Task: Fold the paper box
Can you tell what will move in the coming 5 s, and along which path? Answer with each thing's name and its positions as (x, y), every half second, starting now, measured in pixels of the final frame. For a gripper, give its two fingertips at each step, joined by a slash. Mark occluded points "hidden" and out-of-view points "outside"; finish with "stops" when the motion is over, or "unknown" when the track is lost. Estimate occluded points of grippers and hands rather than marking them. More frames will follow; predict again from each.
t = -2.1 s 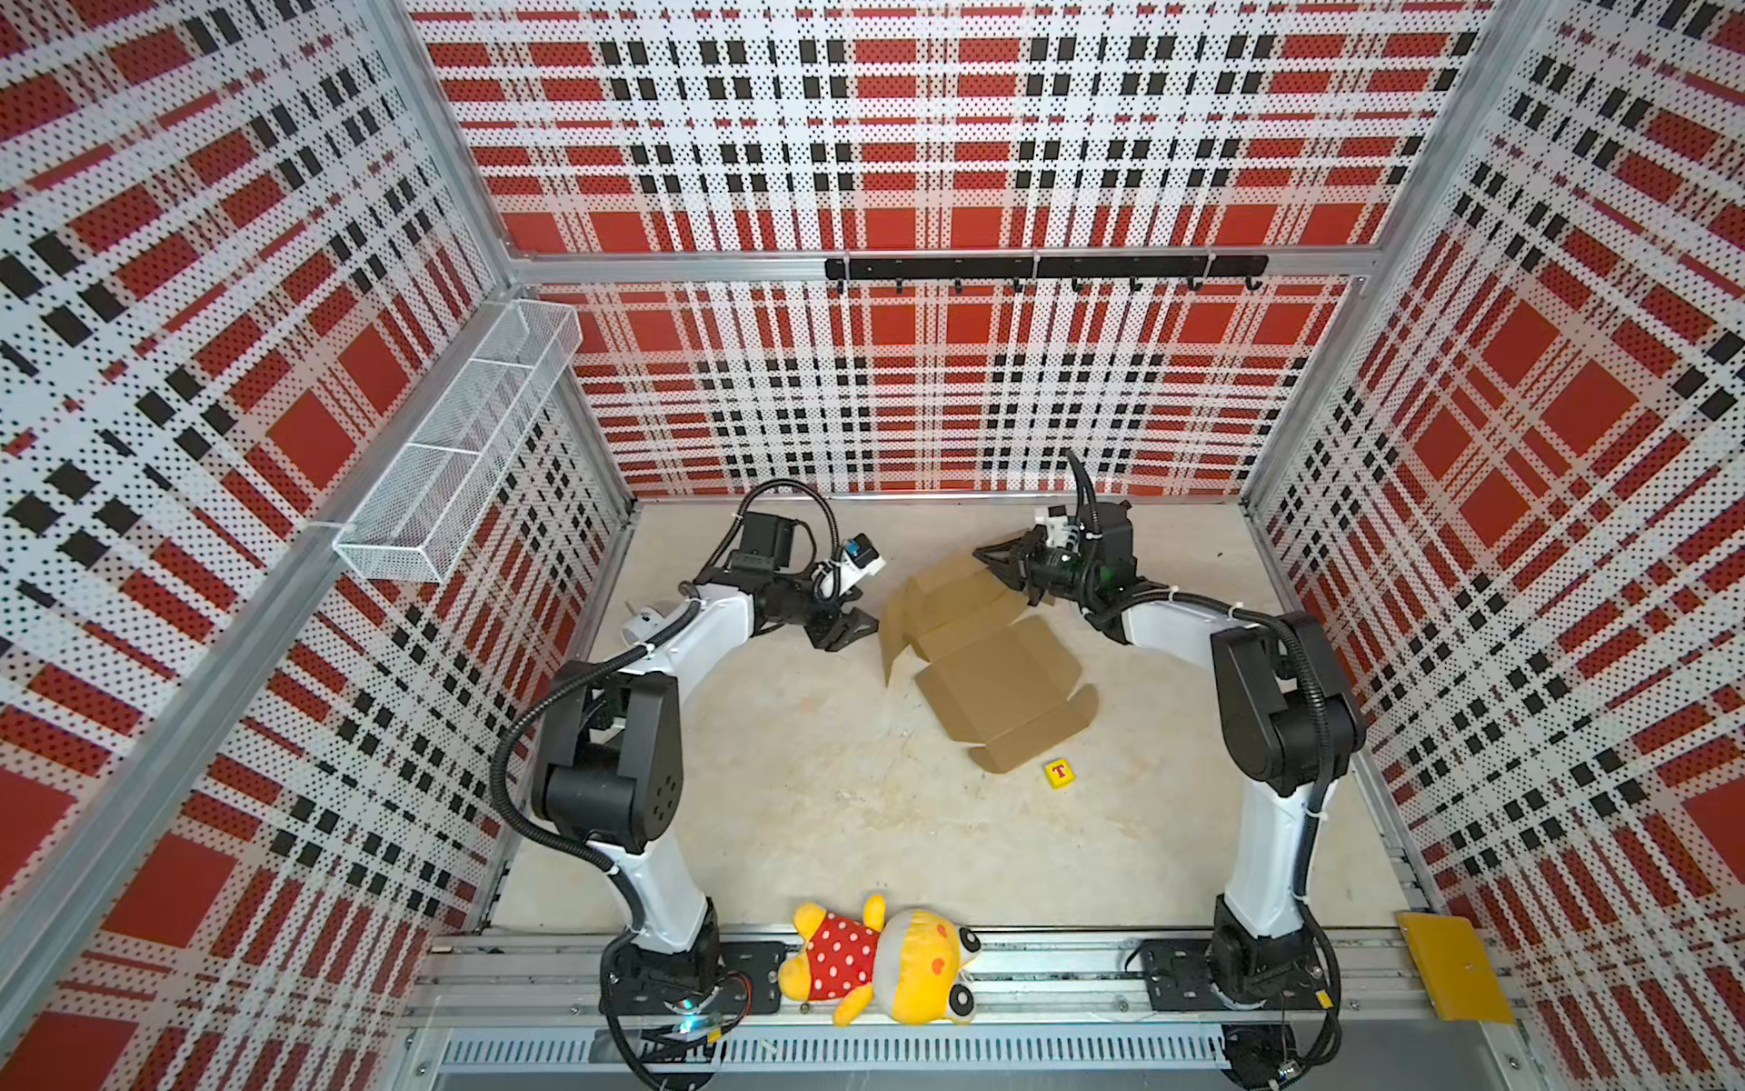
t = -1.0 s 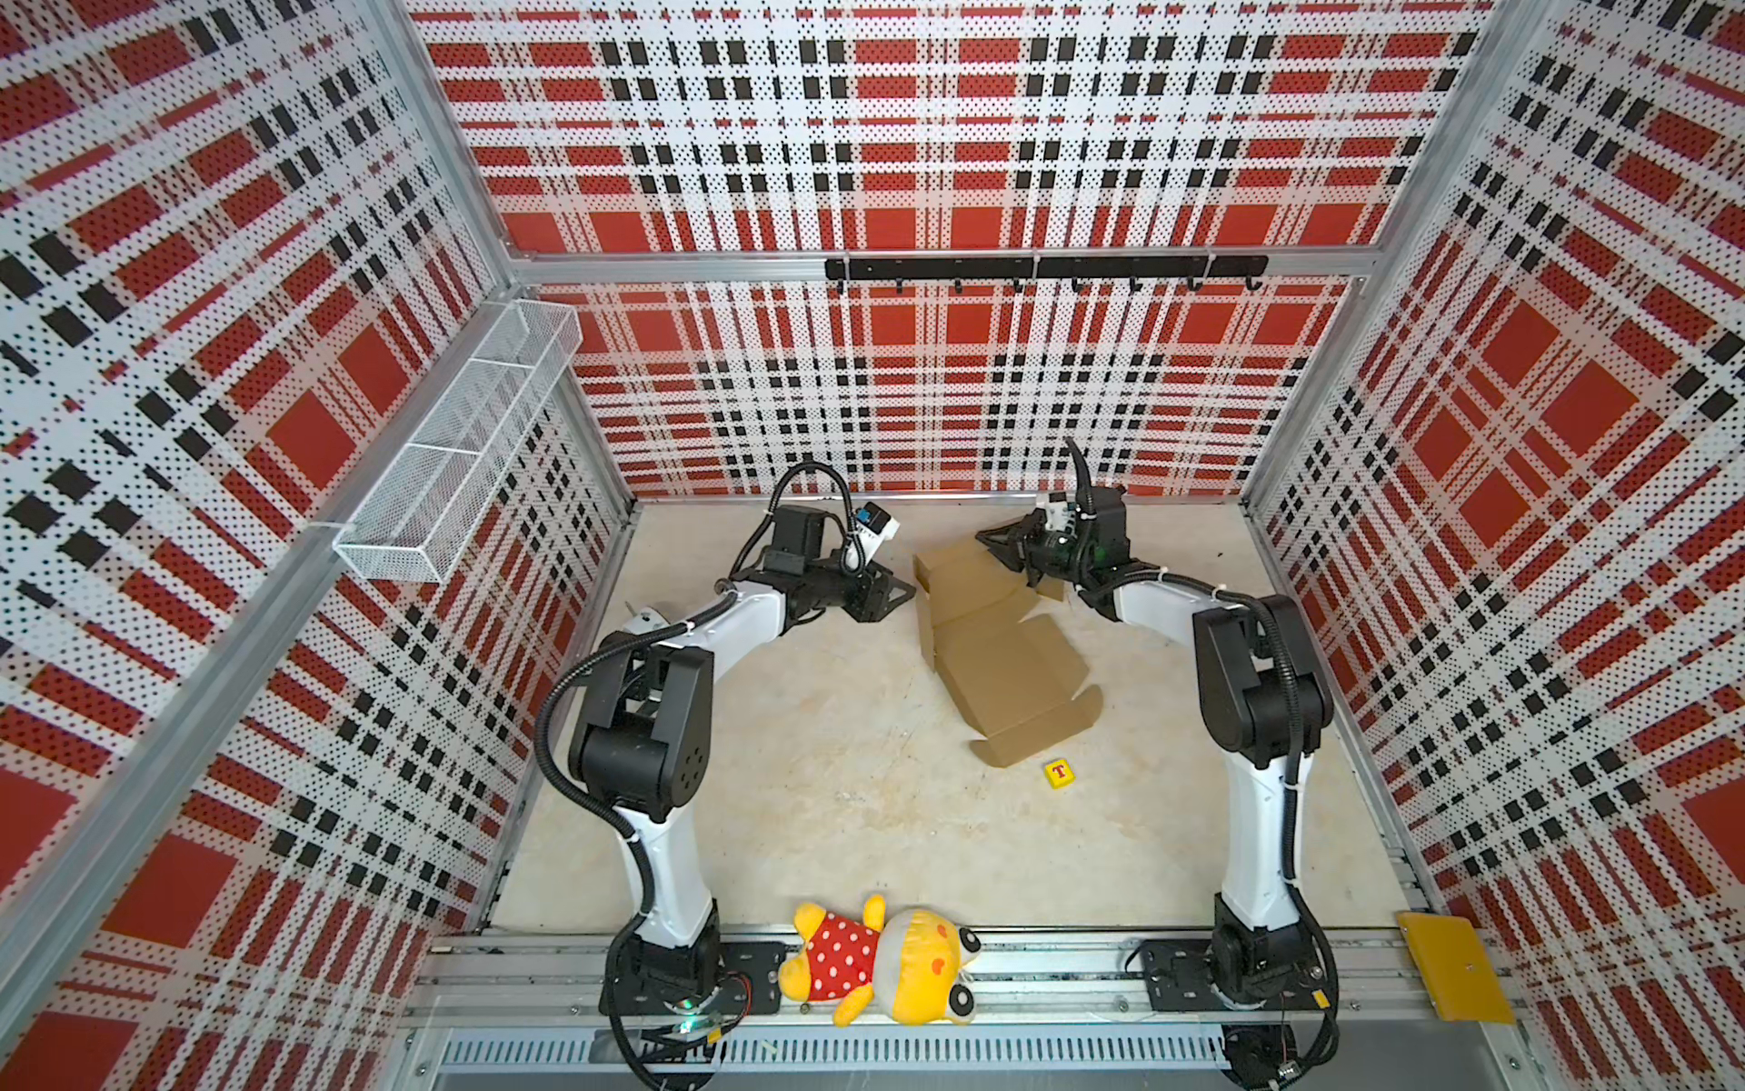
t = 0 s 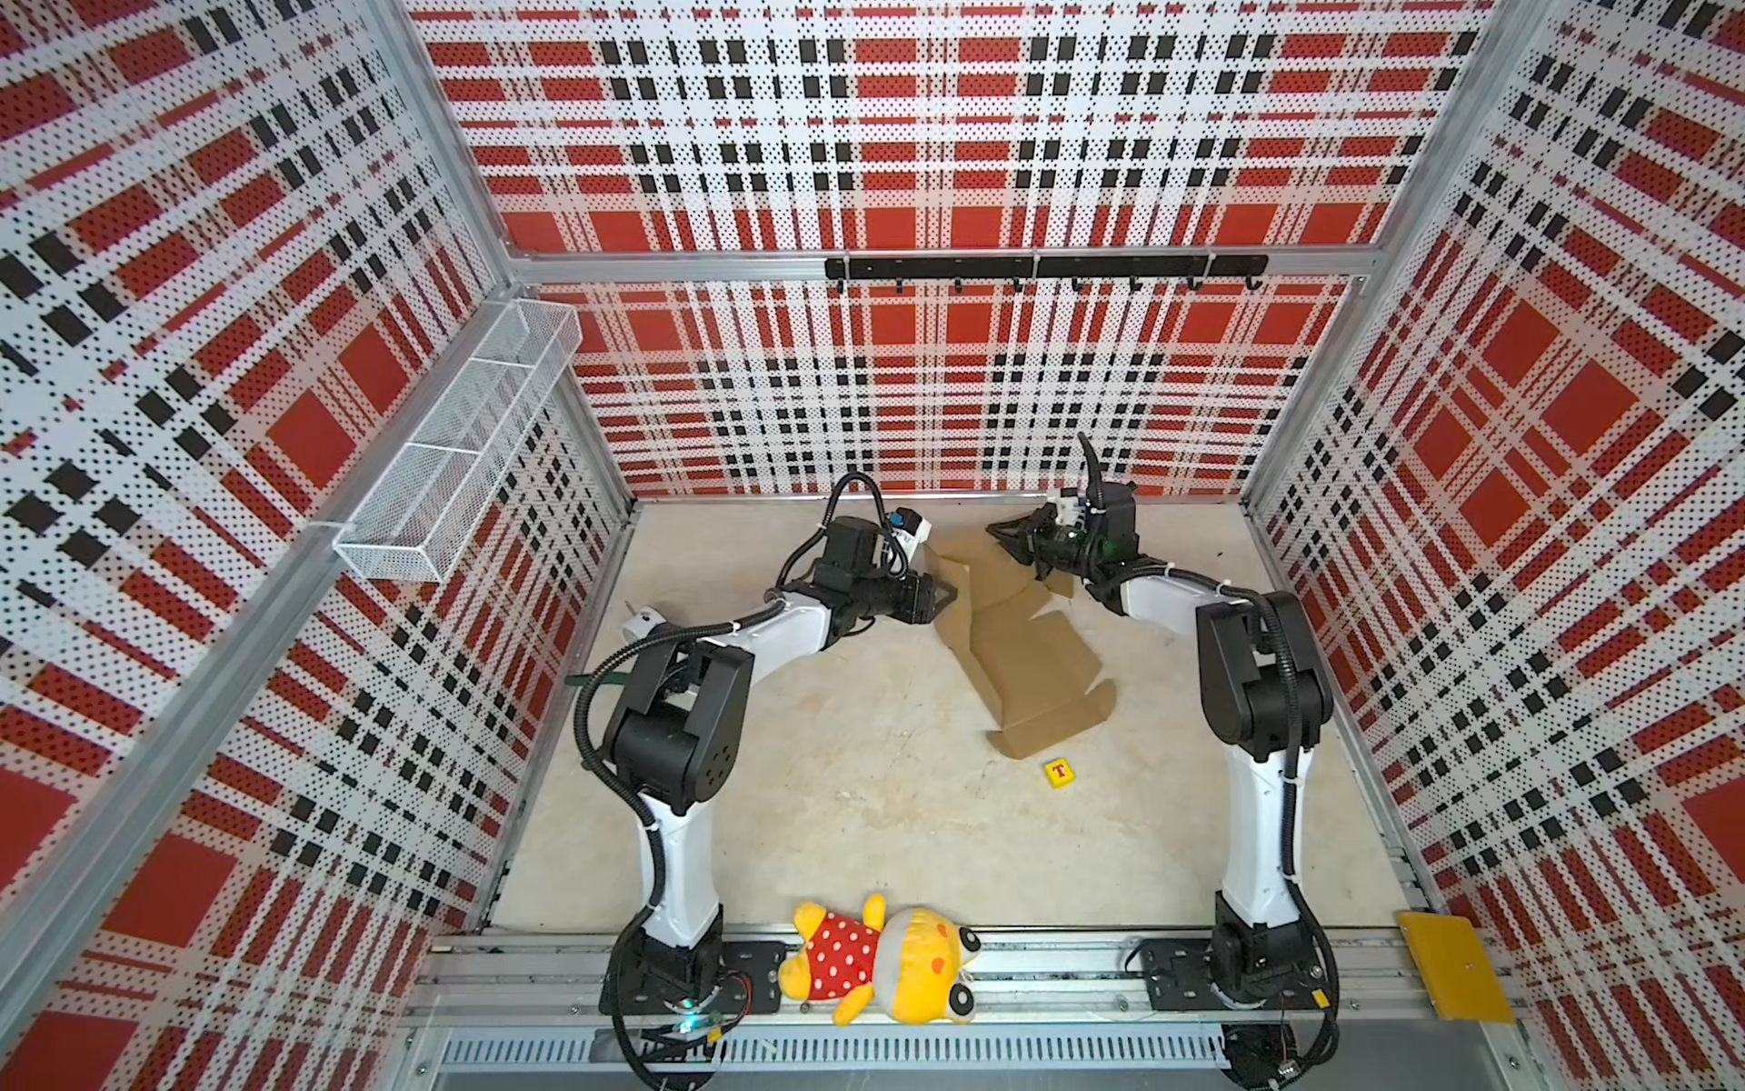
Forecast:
robot's left gripper: (933, 586)/(957, 594) (940, 582)/(966, 589) (944, 584)/(974, 593) (950, 582)/(978, 590) (949, 578)/(975, 585) (947, 578)/(974, 584) (944, 576)/(967, 579) (948, 590)/(955, 590) (944, 580)/(957, 579) (951, 644)/(971, 647) (965, 694)/(968, 695)
robot's right gripper: (987, 530)/(987, 530) (989, 530)/(989, 530) (1001, 536)/(1001, 536) (1009, 539)/(1010, 546) stops

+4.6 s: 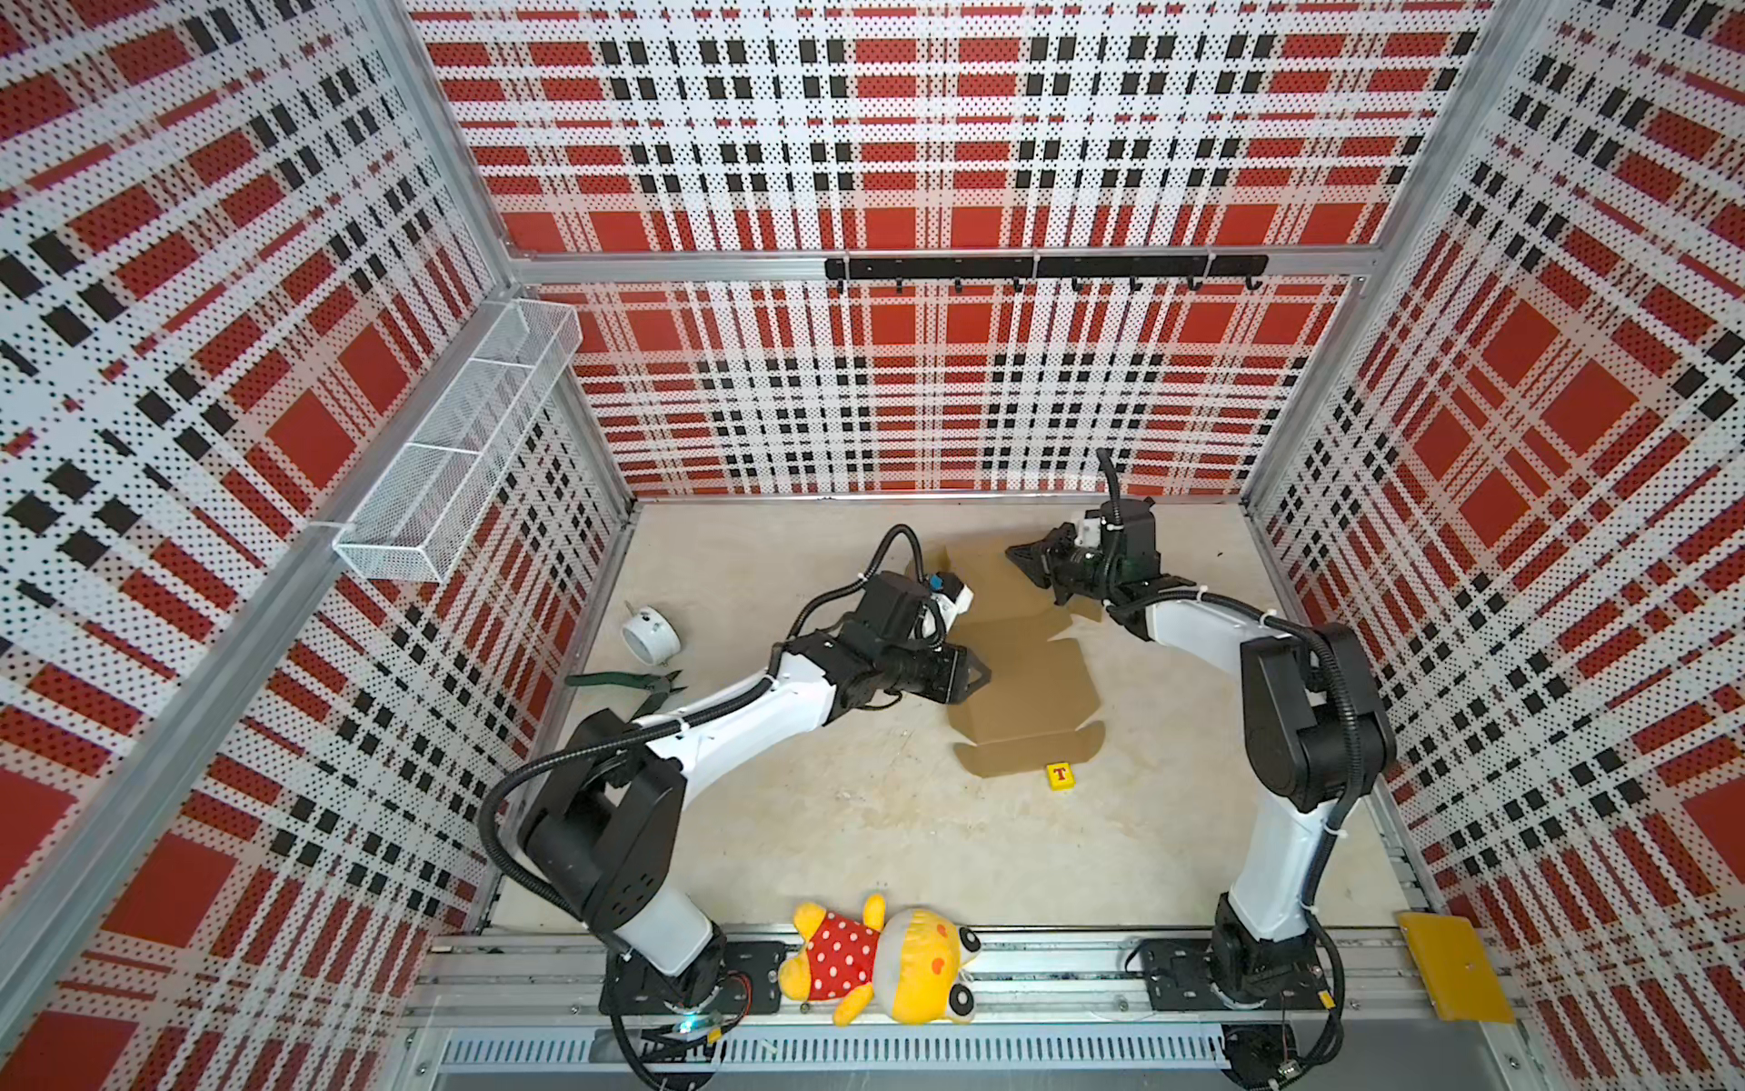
robot's left gripper: (965, 666)/(985, 672) (962, 694)/(964, 694) (944, 694)/(944, 694) (940, 692)/(943, 693) (919, 609)/(936, 614) (861, 601)/(882, 601) (904, 611)/(926, 612) (925, 603)/(946, 609) (936, 590)/(955, 602) (949, 596)/(966, 610) (945, 584)/(960, 595)

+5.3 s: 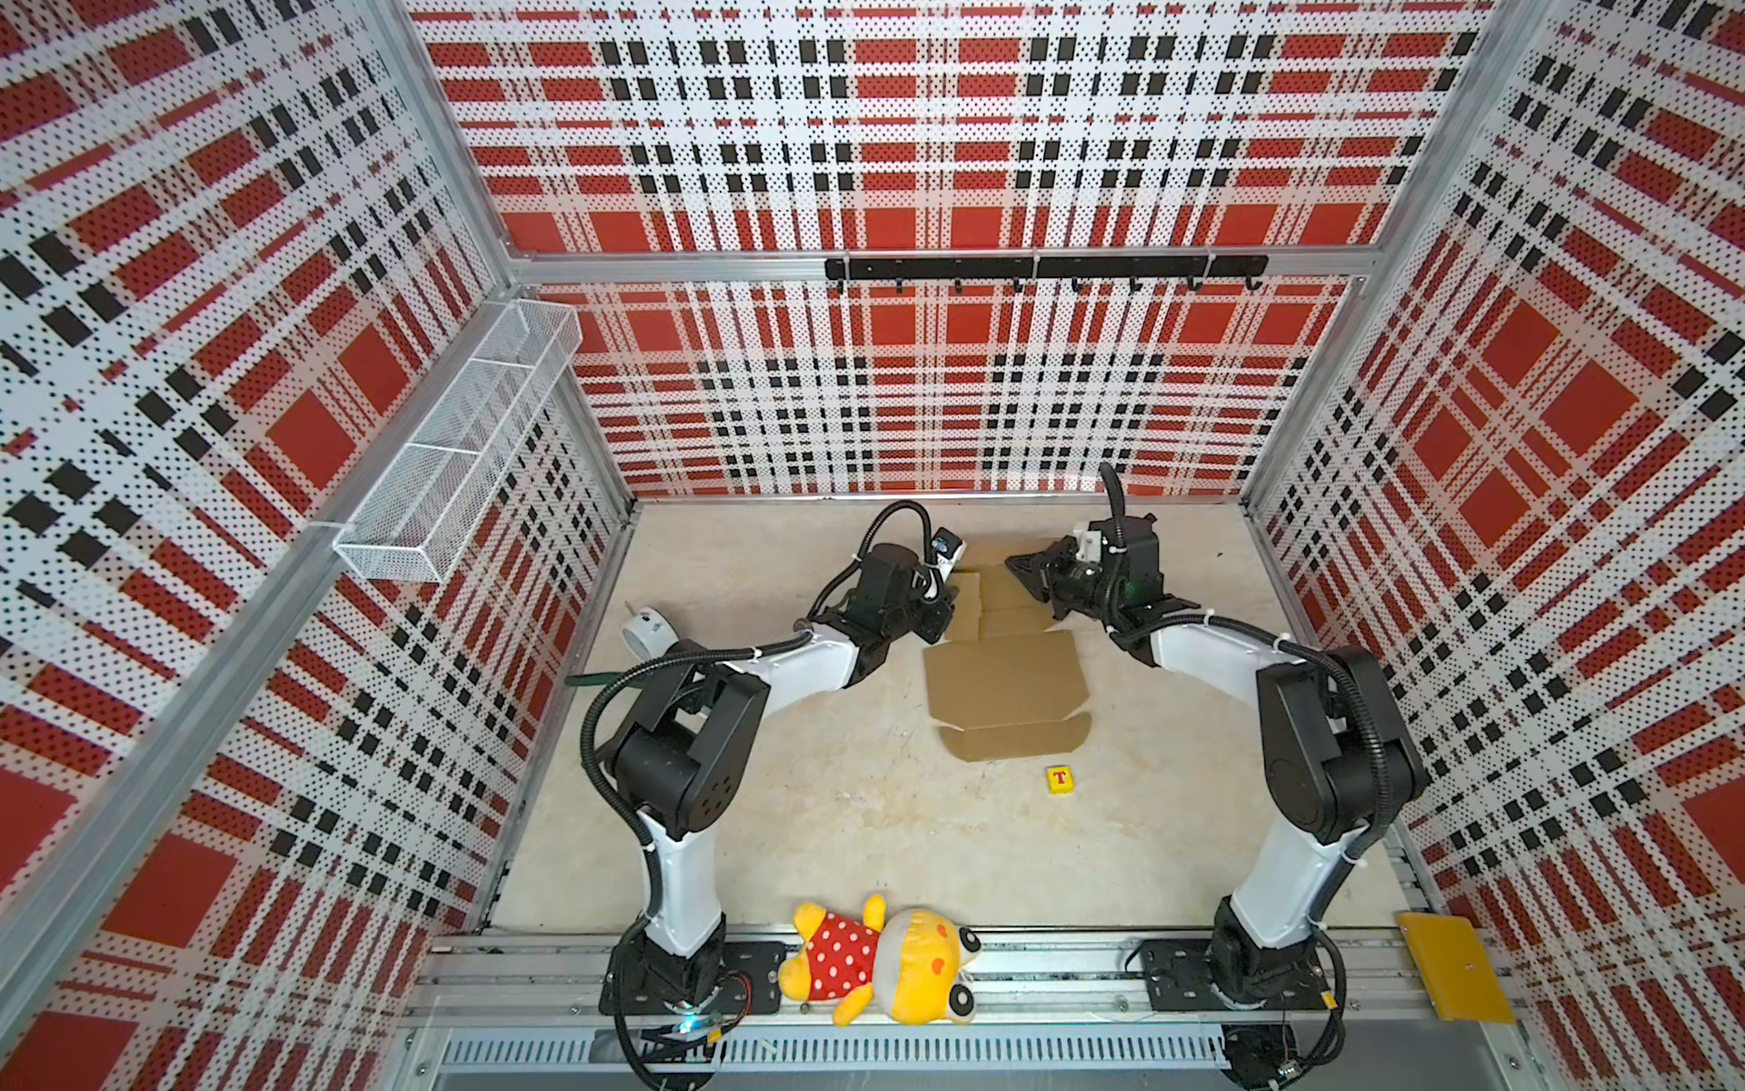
brown cardboard box: (1003, 660) (998, 663) (998, 663) (995, 663) (990, 663) (973, 673) (957, 684) (934, 692) (886, 689) (868, 686) (865, 685)
robot's left gripper: (944, 582)/(958, 591) (949, 576)/(961, 584) (953, 575)/(967, 585) (956, 570)/(973, 582) (960, 569)/(970, 575) (972, 571)/(974, 573) (949, 565)/(953, 568) (913, 596)/(915, 598) (868, 595)/(869, 597) stops
robot's right gripper: (1006, 561)/(1006, 561) (1007, 568)/(1007, 568) (1009, 566)/(1009, 566) (1009, 567)/(1009, 567) (1009, 571)/(1009, 571) (993, 572)/(995, 582) (990, 589)/(997, 606) (996, 523)/(1021, 546) (910, 547)/(935, 563) (890, 551)/(911, 564) (875, 568)/(898, 579)

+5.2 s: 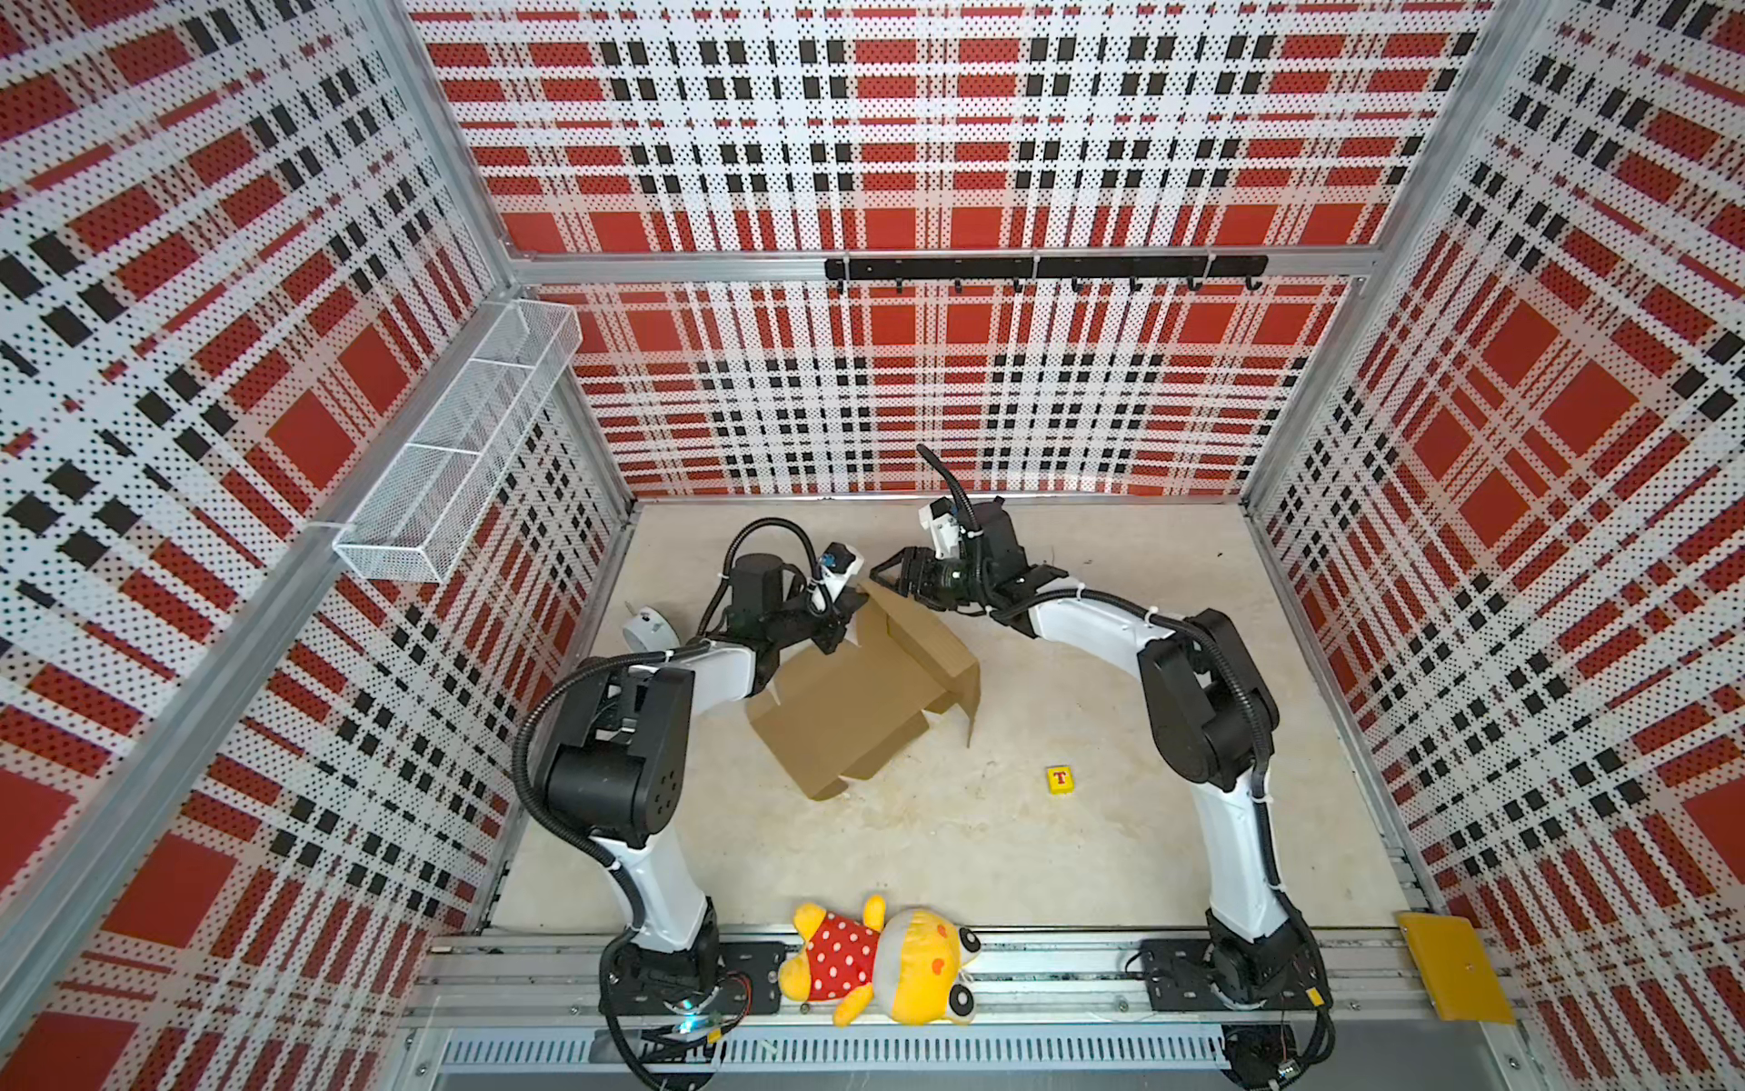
robot's right gripper: (870, 575)/(892, 584) (870, 576)/(889, 585) (870, 573)/(887, 584) (874, 567)/(890, 579) (875, 567)/(891, 579) (879, 565)/(894, 578) (884, 562)/(898, 575) (884, 566)/(898, 579) (879, 571)/(893, 583) (879, 572)/(893, 584) (915, 565)/(932, 584)

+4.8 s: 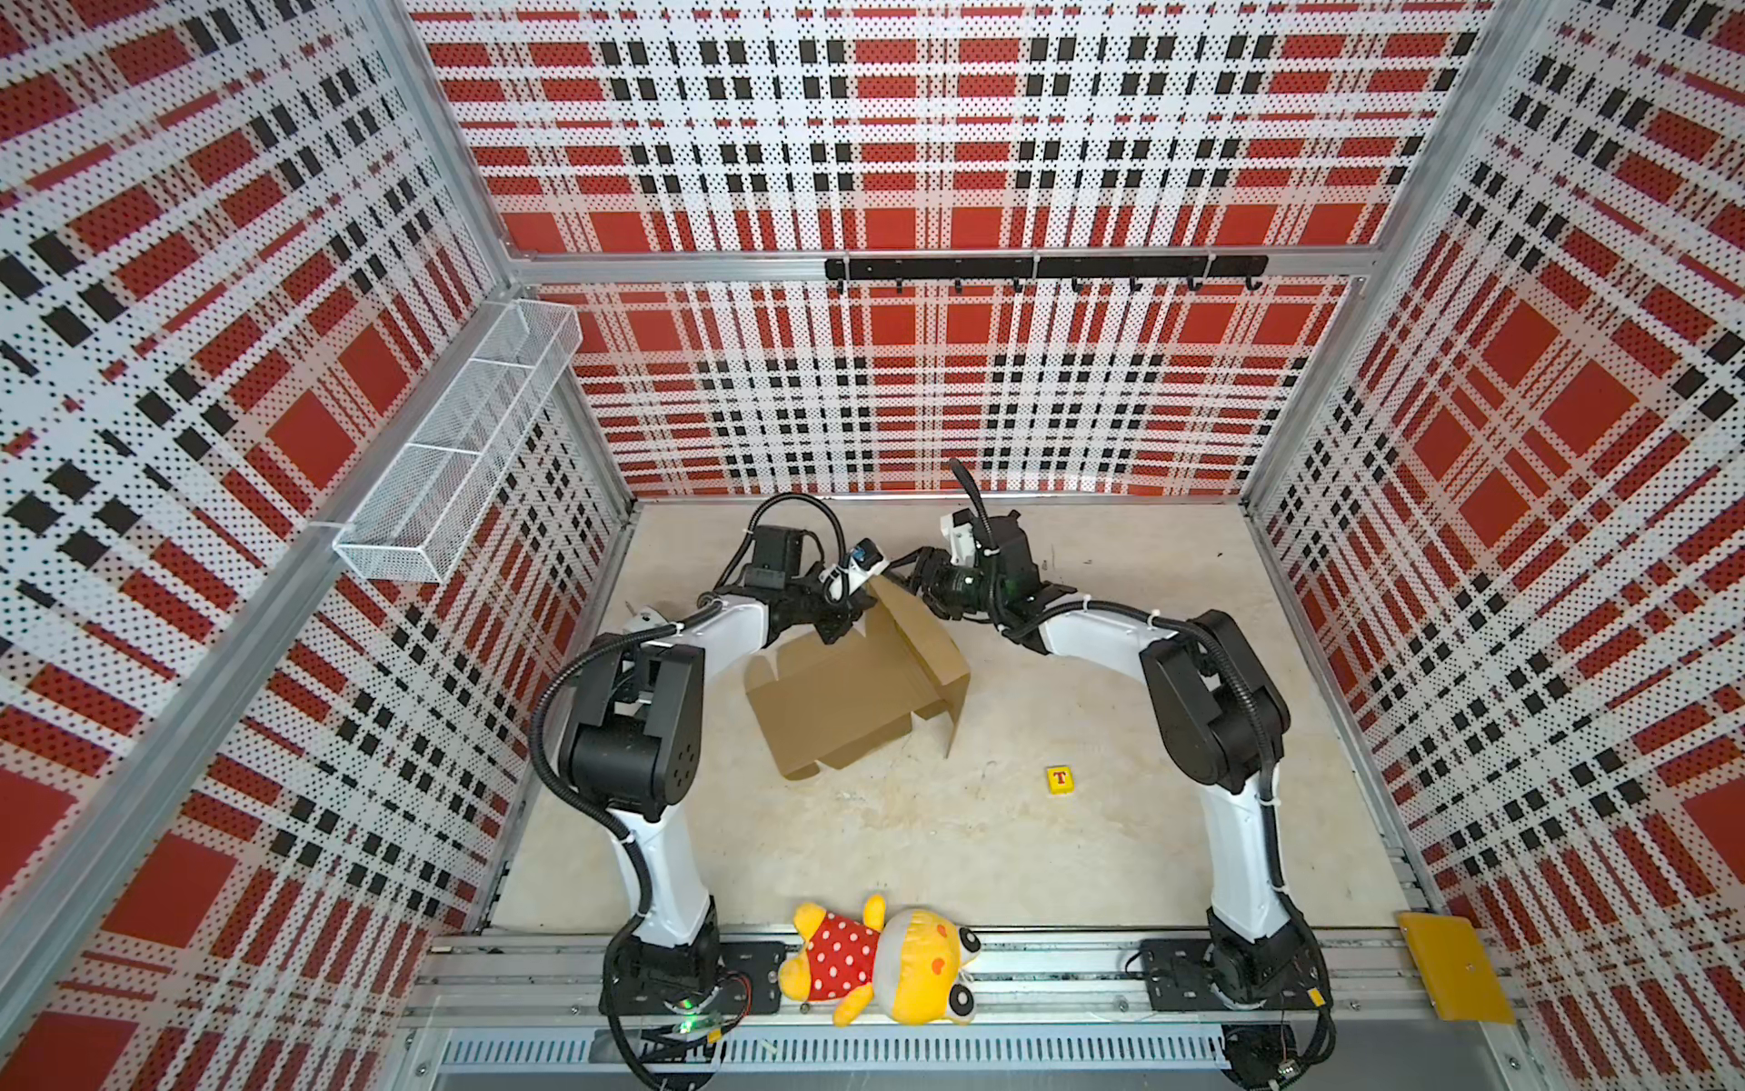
brown cardboard box: (856, 676) (844, 651) (858, 624) (895, 620) (924, 643) (913, 639) stops
robot's left gripper: (874, 600)/(875, 601) (887, 586)/(887, 587) (927, 602)/(927, 603) (970, 624)/(969, 625) (991, 655)/(983, 660) (996, 662)/(976, 673) (1005, 613)/(962, 644) (985, 598)/(954, 664) (945, 542)/(968, 617) (796, 493)/(856, 524) (737, 575)/(779, 559)
robot's right gripper: (883, 569)/(901, 585) (992, 545)/(1007, 566) (1073, 576)/(1098, 599) (1188, 614)/(1240, 653) (1198, 632)/(1246, 674) (1153, 628)/(1204, 659) (1091, 629)/(1145, 649) (1052, 638)/(1102, 650) (1021, 633)/(1069, 640) (988, 630)/(1035, 631) (963, 636)/(1009, 634)

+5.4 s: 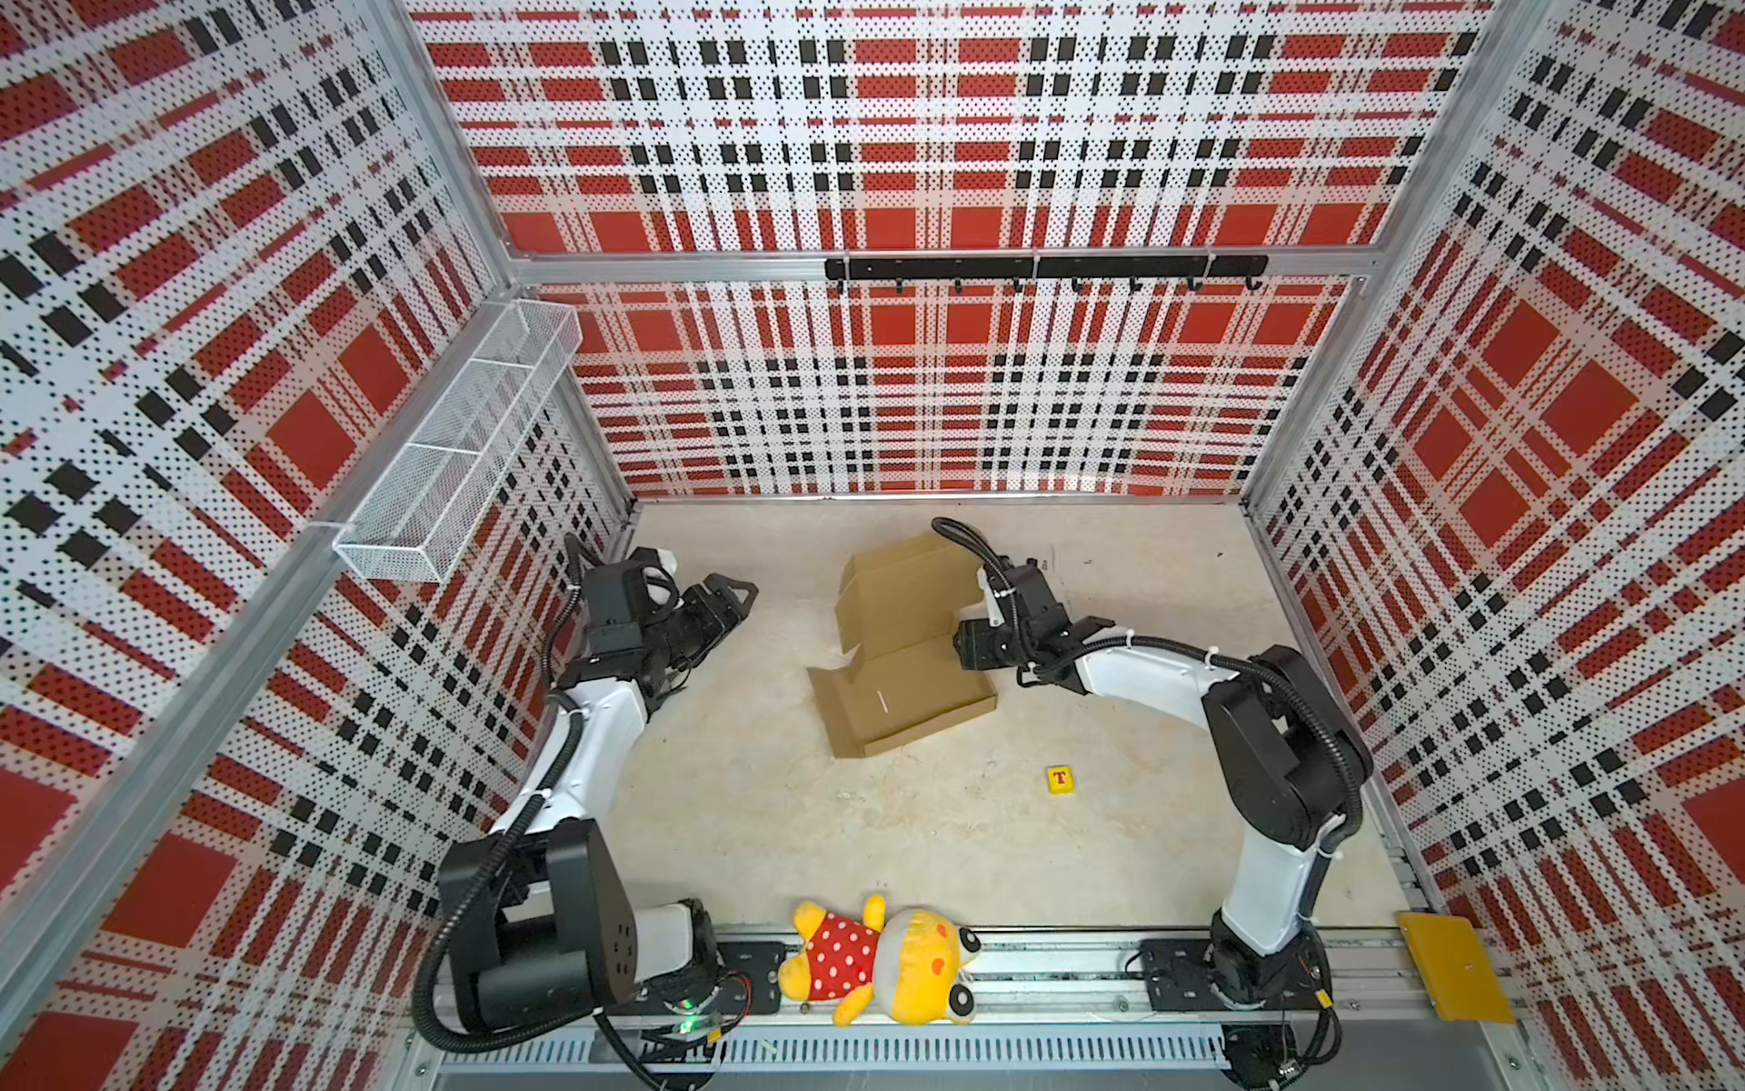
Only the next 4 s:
robot's left gripper: (724, 617)/(754, 588) (751, 654)/(771, 627) (759, 658)/(779, 631) (776, 646)/(789, 630) (813, 624)/(813, 624) (832, 615)/(832, 615) (838, 621)/(838, 621) (847, 623)/(847, 623) (856, 614)/(856, 614)
robot's right gripper: (955, 640)/(993, 635) (960, 656)/(981, 653) (971, 659)/(978, 658) (983, 655)/(984, 655) (994, 646)/(995, 646) (980, 652)/(982, 652) (974, 642)/(976, 642) (965, 630)/(966, 630) (961, 633)/(962, 633)

